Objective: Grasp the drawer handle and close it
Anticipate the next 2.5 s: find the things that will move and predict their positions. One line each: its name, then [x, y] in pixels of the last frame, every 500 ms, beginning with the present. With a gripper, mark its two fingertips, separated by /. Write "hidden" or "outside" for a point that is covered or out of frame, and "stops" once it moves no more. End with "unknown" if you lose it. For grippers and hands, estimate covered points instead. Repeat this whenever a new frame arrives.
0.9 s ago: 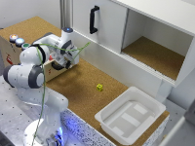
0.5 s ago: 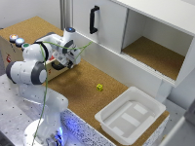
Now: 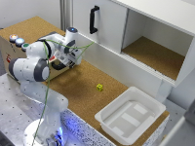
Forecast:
wooden drawer with black handle: [55, 63] [54, 62] [53, 61] [49, 58] [44, 54] [44, 54]
gripper: [73, 64]/[66, 59] [70, 62]/[68, 61] [68, 61]/[65, 59] [63, 58]/[61, 56] [60, 56]/[58, 54] [61, 52]/[53, 46]

